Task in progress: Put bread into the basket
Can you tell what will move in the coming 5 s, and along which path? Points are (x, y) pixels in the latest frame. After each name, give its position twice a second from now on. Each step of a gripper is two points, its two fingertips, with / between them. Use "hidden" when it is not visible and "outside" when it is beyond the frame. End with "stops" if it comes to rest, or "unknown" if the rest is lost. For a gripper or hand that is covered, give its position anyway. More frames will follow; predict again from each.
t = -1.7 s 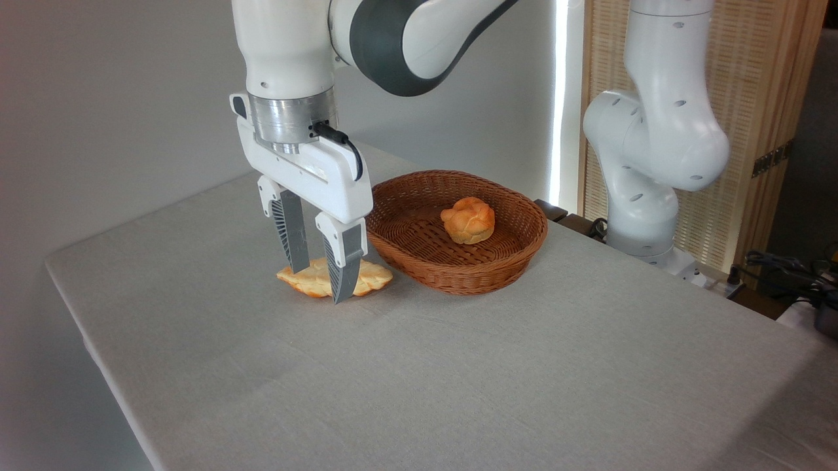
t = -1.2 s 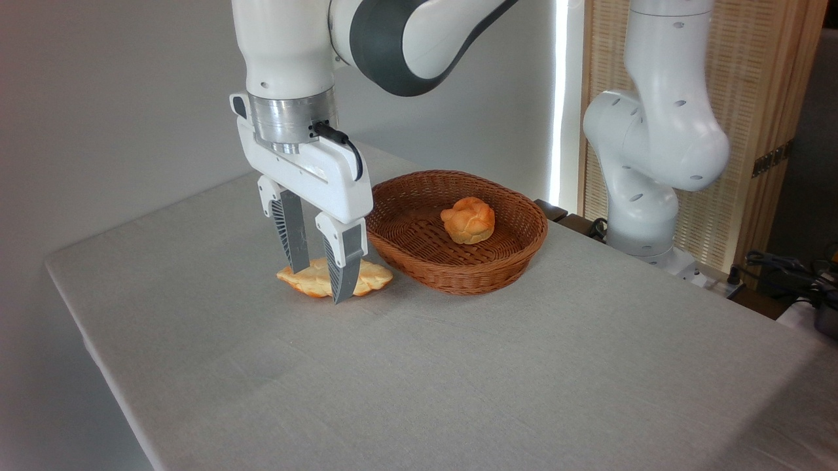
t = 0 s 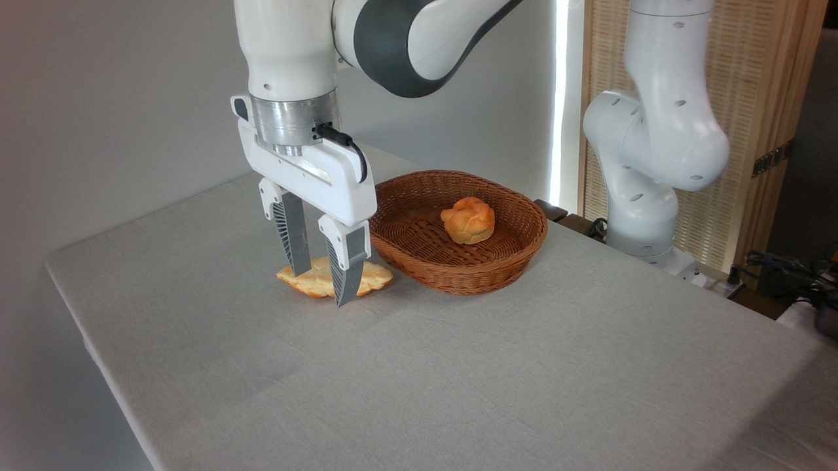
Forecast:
croissant: (334, 277) (334, 277) (334, 277) (334, 277) (335, 277) (335, 279) (333, 279) (317, 252) (332, 215) (389, 183) (424, 175)
robot gripper: (302, 273)/(344, 305) (302, 273)/(344, 305) (298, 263)/(329, 292) (319, 258)/(330, 287) (332, 261)/(336, 290) (335, 266)/(339, 295) (333, 269)/(336, 293) (318, 242)/(320, 261) (333, 205)/(335, 222) (388, 173)/(392, 190) (415, 158)/(420, 179)

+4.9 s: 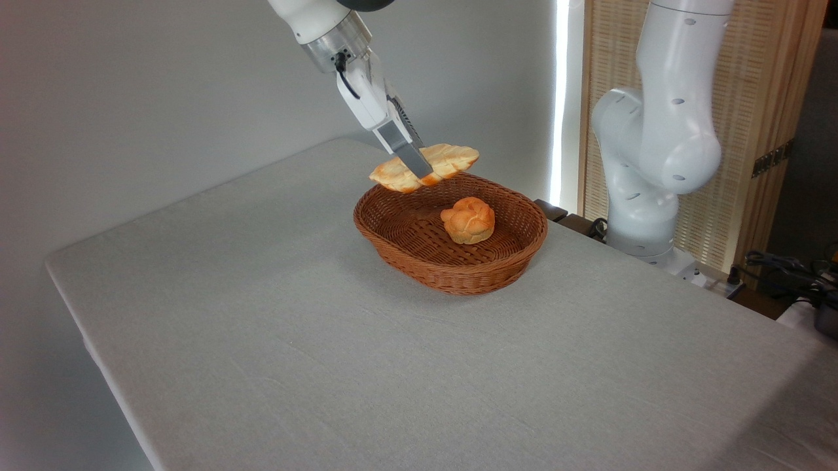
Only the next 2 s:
croissant: (424, 167) (423, 207) (423, 230) stops
robot gripper: (420, 154)/(426, 175) (395, 174)/(400, 196) (365, 204)/(378, 232) (335, 246)/(368, 279) (326, 267)/(369, 297)

